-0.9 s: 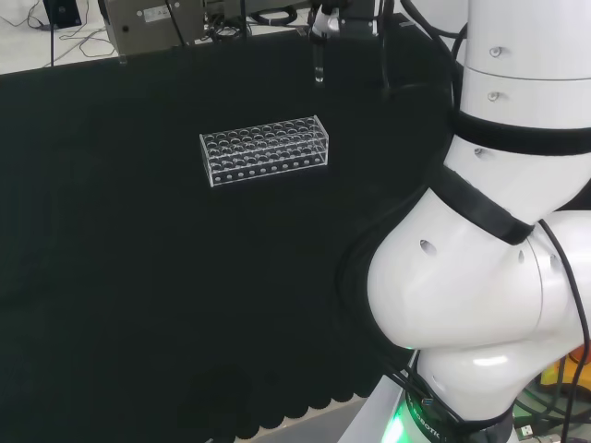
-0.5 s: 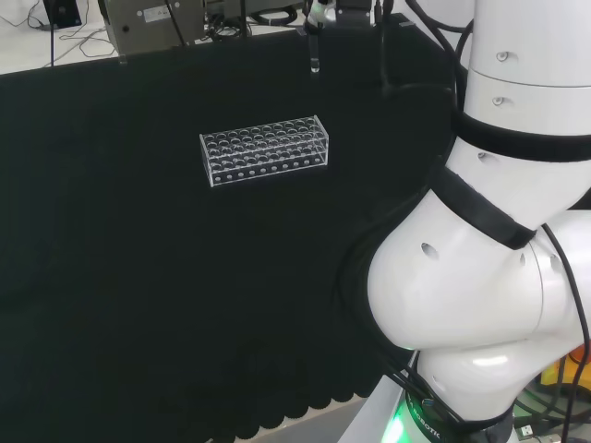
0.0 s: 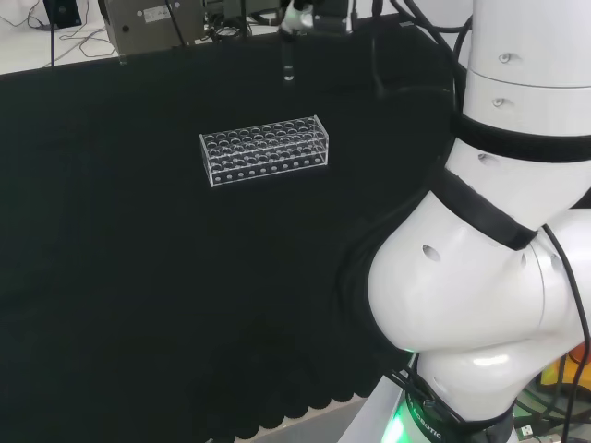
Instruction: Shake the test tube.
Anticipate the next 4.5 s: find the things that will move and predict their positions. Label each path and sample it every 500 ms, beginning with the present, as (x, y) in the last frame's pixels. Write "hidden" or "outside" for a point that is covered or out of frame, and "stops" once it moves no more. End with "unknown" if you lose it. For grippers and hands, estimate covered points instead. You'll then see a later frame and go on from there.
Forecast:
clear glass test tube: (288, 54) (236, 65) (214, 71) (261, 70) (294, 60) (273, 61) (218, 63) (227, 61) (253, 59) (279, 56)
robot's hand: (297, 33) (246, 41) (225, 47) (268, 47) (308, 38) (286, 38) (226, 39) (202, 39) (242, 43) (286, 34)

